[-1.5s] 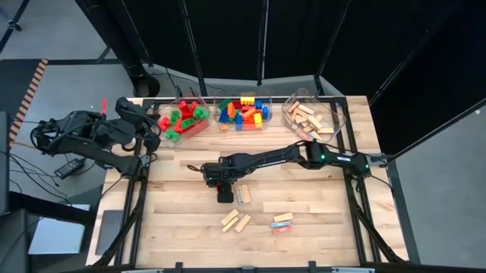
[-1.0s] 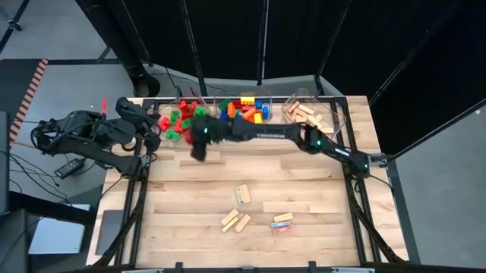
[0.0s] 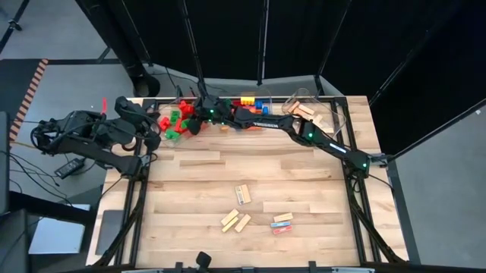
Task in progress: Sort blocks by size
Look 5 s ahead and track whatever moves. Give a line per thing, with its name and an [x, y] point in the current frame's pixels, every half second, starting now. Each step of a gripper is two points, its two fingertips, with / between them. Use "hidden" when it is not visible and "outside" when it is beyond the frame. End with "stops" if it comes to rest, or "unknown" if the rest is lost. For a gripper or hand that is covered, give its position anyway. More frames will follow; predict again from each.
robot's right gripper: [185, 114]/[189, 109] [183, 116]/[190, 107] [223, 173]/[220, 164] [240, 205]/[233, 197] [238, 188]/[234, 181] [230, 177]/[227, 168] [223, 163]/[229, 157] [225, 169]/[231, 163] [231, 174]/[234, 171] [259, 134]/[262, 129] [306, 114]/[311, 112]

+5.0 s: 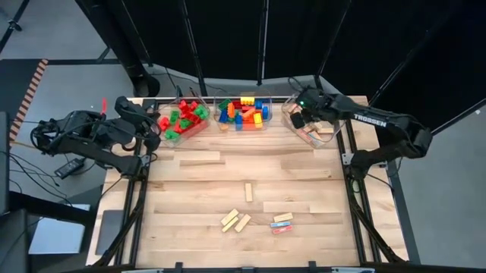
plain wooden block: [248, 193] [248, 193] [248, 193] [248, 193] hidden hidden hidden hidden hidden hidden [326, 121]
robot's right gripper: [306, 114]/[311, 112] [290, 114]/[303, 109] [259, 175]/[258, 162] [251, 190]/[243, 181] [252, 189]/[243, 184] [253, 196]/[244, 193] [255, 201]/[247, 198] [250, 195]/[247, 194] [261, 160]/[260, 156] [310, 123]/[313, 121] [295, 122]/[306, 113]

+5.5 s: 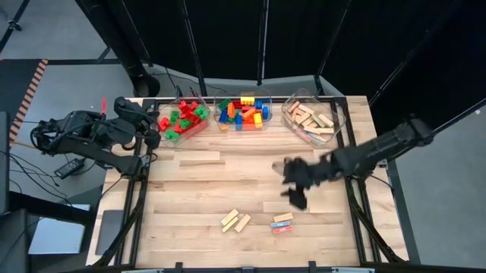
plain wooden block: [283, 218] hidden hidden hidden [302, 250] [308, 256] hidden hidden [308, 257] stops
blue-faced wooden block: [281, 224] [281, 224] hidden hidden hidden [299, 241] hidden hidden hidden hidden hidden
red-faced wooden block: [283, 230] [283, 230] [283, 230] hidden hidden hidden hidden [288, 212] stops
robot's right gripper: [281, 193]/[283, 182] [277, 220]/[277, 210] [277, 229]/[277, 218] [275, 231]/[274, 221] [276, 222]/[276, 222] [272, 208]/[272, 207] [297, 242]/[295, 235] [306, 250]/[297, 237] [307, 247]/[299, 236] [306, 241]/[300, 234] [295, 228]/[293, 223]

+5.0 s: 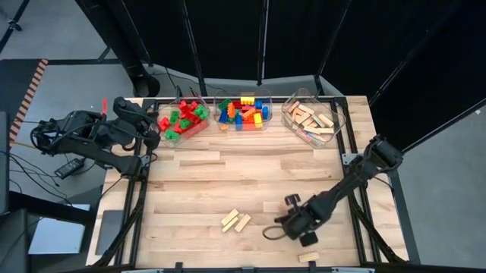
red-faced wooden block: [286, 209] hidden [279, 176] [279, 176] hidden hidden hidden hidden hidden [321, 127] [321, 127]
robot's right gripper: [295, 228]/[293, 223] [280, 194]/[279, 189] [285, 140]/[288, 135] [305, 118]/[313, 112] [286, 145]/[293, 137] [275, 178]/[280, 170] [276, 181]/[277, 178] [289, 136]/[291, 134] [312, 114]/[321, 110] [288, 176]/[291, 167] [293, 246]/[292, 233]

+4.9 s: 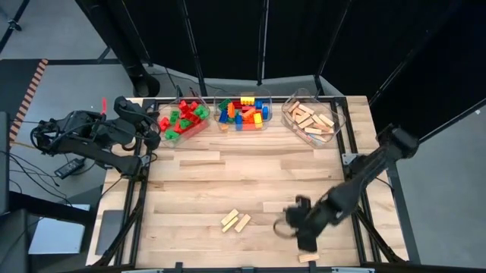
plain wooden block: [308, 257] hidden hidden hidden hidden [290, 259] hidden hidden hidden hidden hidden
robot's right gripper: [291, 234]/[291, 222] [298, 254]/[298, 241] [311, 262]/[308, 247] [310, 262]/[308, 248] [297, 234]/[296, 233] [281, 207]/[281, 206] [291, 259]/[282, 246] [294, 265]/[284, 250] [286, 244]/[283, 239] [283, 190]/[282, 184] [303, 125]/[307, 121]

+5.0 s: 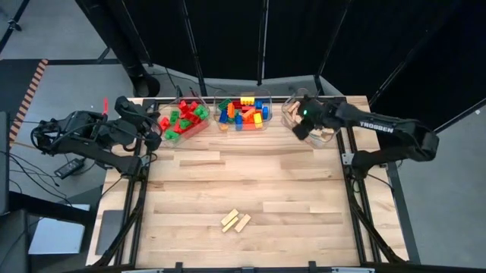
plain wooden block: [243, 223] [243, 223] [243, 223] [243, 223] [242, 221] [241, 220] hidden hidden hidden hidden [308, 127]
plain wooden block: [229, 217] [229, 217] [229, 217] [229, 217] [220, 206] [211, 197] [208, 193] stops
narrow pale wooden block: [230, 224] [230, 224] [230, 224] [230, 224] [222, 213] [215, 202] [211, 197] stops
robot's right gripper: [303, 125]/[307, 121] [298, 120]/[310, 112] [256, 176]/[254, 162] [247, 220]/[239, 207] [247, 228]/[240, 216] [247, 219]/[245, 213] [265, 157]/[266, 151] [303, 115]/[307, 112] [280, 122]/[289, 112] [232, 165]/[231, 152] [209, 191]/[203, 179]

